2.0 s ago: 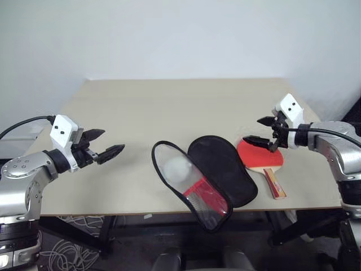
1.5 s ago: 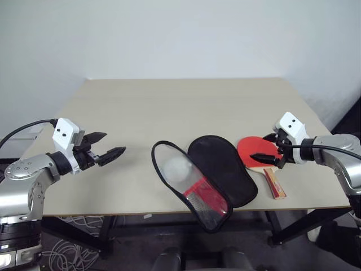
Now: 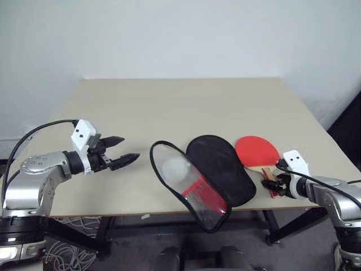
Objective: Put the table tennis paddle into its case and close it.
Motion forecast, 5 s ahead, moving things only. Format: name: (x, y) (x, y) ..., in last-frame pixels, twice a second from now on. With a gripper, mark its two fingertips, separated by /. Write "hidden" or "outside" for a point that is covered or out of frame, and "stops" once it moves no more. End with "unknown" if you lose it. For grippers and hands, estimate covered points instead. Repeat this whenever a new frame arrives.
red table tennis paddle: (259, 161) (250, 146) (237, 141) (221, 156) (224, 161) (224, 161) (224, 161) (226, 161) stops
red and black paddle case: (203, 178) (204, 178) (204, 177) (204, 177) (207, 178) (207, 178) (207, 178) (225, 167) (235, 165) (234, 167) (233, 169)
left gripper: (125, 139)/(140, 154) (129, 138)/(144, 153) (131, 138)/(146, 153) (132, 139)/(147, 154) (131, 140)/(146, 154) (131, 140)/(147, 154) (139, 145)/(153, 161) (197, 134)/(209, 153) (224, 129)/(241, 143) (229, 152)/(239, 161) (234, 174)/(237, 179)
right gripper: (276, 176)/(261, 182) (264, 161)/(252, 165) (252, 158)/(244, 160) (240, 172)/(232, 175) (243, 178)/(235, 181) (240, 155)/(226, 173) (270, 117)/(251, 133) (277, 94)/(257, 111) (282, 90)/(261, 107) (276, 107)/(261, 128) (269, 125)/(261, 149)

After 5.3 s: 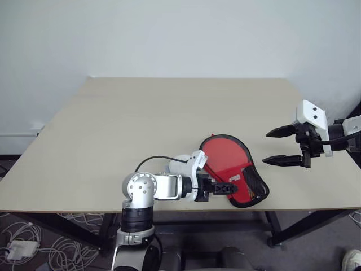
red table tennis paddle: (229, 161) (231, 162) (234, 163) (235, 163) (235, 163) (235, 164) (229, 172) (225, 180) stops
red and black paddle case: (232, 170) (235, 171) (238, 172) (239, 172) (239, 172) (239, 173) (233, 183) (228, 192) (228, 195) stops
left gripper: (237, 188)/(235, 190) (243, 186)/(240, 189) (248, 184)/(245, 186) (249, 182)/(246, 185) (243, 183)/(241, 185) (234, 188)/(232, 190) (221, 199)/(220, 201) (214, 208)/(212, 210) (222, 202)/(220, 203) (235, 186)/(233, 185) (242, 178)/(239, 176)
right gripper: (266, 135)/(262, 161) (260, 135)/(257, 163) (256, 133)/(253, 162) (253, 134)/(251, 162) (251, 134)/(249, 162) (248, 135)/(247, 164) (245, 136)/(243, 165) (242, 138)/(241, 166) (240, 131)/(238, 159) (239, 120)/(235, 146) (234, 116)/(229, 139)

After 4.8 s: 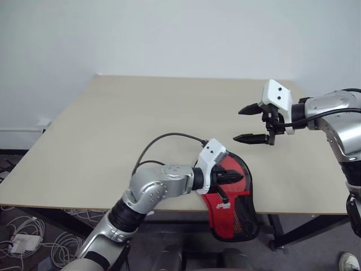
left gripper: (244, 177)/(241, 175) (229, 179)/(227, 177) (208, 180)/(205, 179) (191, 182)/(188, 181) (187, 176)/(192, 185) (183, 168)/(196, 187) (177, 163)/(190, 182) (171, 159)/(184, 176) (175, 162)/(187, 178) (177, 170)/(187, 189) (178, 176)/(186, 193)
right gripper: (238, 113)/(233, 138) (227, 126)/(223, 144) (215, 143)/(212, 151) (206, 161)/(204, 163) (206, 163)/(203, 165) (204, 166)/(201, 168) stops

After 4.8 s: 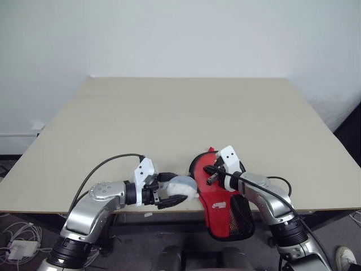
white and blue plush zipper charm: (182, 187) (178, 180) (174, 172) (177, 162) (191, 154) (204, 145) (215, 149) (223, 155) (225, 155) stops
left gripper: (179, 176)/(188, 196) (176, 175)/(183, 188) (173, 173)/(178, 179) (177, 165)/(181, 167) (190, 156)/(193, 158) (202, 147)/(206, 149) (211, 152)/(214, 156) (215, 152)/(218, 164) (215, 146)/(220, 165) (211, 159)/(215, 169) (212, 170)/(214, 173)
right gripper: (206, 167)/(203, 168) (205, 167)/(202, 168) (204, 167)/(202, 168) (204, 167)/(201, 168) (203, 168)/(201, 169) (203, 168)/(200, 169) (202, 169)/(199, 170) (201, 170)/(198, 172) (205, 177)/(202, 179) (219, 163)/(215, 170) (236, 145)/(225, 159)

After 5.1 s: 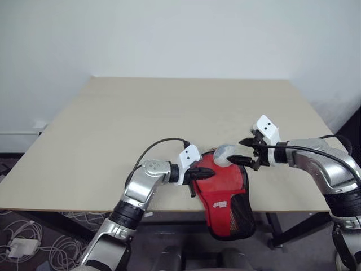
red table tennis paddle: (222, 182) (222, 182) (222, 182) (224, 182) (227, 182) (229, 182) (230, 183) (233, 184) (235, 185) stops
red and black paddle case: (224, 195) (224, 195) (224, 195) (226, 195) (229, 195) (230, 195) (232, 196) (234, 197) (236, 198) stops
white and blue plush zipper charm: (226, 155) (219, 152) (214, 150) (213, 145) (223, 140) (239, 144) (256, 158) (268, 177) (273, 201) (273, 226) (275, 250)
left gripper: (213, 171)/(215, 173) (215, 173)/(218, 175) (214, 173)/(217, 175) (218, 173)/(220, 176) (220, 173)/(223, 175) (222, 173)/(225, 175) (224, 174)/(227, 176) (227, 175)/(229, 177) stops
right gripper: (239, 142)/(226, 158) (233, 143)/(221, 157) (225, 141)/(214, 152) (222, 141)/(217, 144) (231, 138)/(228, 140) (247, 142)/(243, 144) (265, 156)/(261, 158) (278, 176)/(274, 179) (284, 199)/(280, 204) (286, 225)/(282, 231) (289, 250)/(285, 256)

